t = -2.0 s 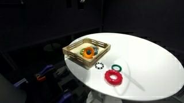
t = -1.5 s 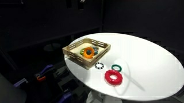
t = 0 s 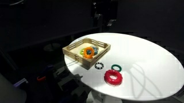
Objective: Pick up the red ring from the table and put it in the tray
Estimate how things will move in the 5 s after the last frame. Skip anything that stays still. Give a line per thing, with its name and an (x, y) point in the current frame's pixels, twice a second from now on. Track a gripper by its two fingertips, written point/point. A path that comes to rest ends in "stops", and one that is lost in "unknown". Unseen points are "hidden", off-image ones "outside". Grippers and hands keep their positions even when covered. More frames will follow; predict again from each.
red ring: (113, 77) (113, 77) (113, 77) (113, 77) (113, 77) (113, 77) (113, 77) (113, 77) (112, 78) (111, 78) (110, 69)
gripper: (106, 32)/(96, 28) (109, 42)/(99, 36) (109, 43)/(99, 37) (111, 52)/(102, 45) (111, 63)/(102, 55) (111, 71)/(103, 62) (111, 76)/(104, 66) (111, 78)/(105, 69) (110, 77)/(106, 71) (109, 77)/(107, 73) (109, 69)/(107, 65)

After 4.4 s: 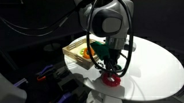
red ring: (111, 79) (111, 72) (107, 56) (98, 46) (92, 43) (89, 43) (91, 44) (92, 45) stops
gripper: (109, 77)/(107, 73) (109, 71)/(107, 68) (105, 55)/(103, 52) (96, 45)/(95, 43) (90, 42)/(89, 40) (88, 43)/(87, 41) (90, 43)/(89, 42) (92, 45)/(90, 42) (94, 45)/(91, 40) (98, 44)/(94, 40) (100, 37)/(93, 33)

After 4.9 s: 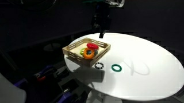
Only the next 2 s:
gripper: (100, 39)/(93, 35) (100, 29)/(89, 25) (104, 12)/(90, 11) outside outside

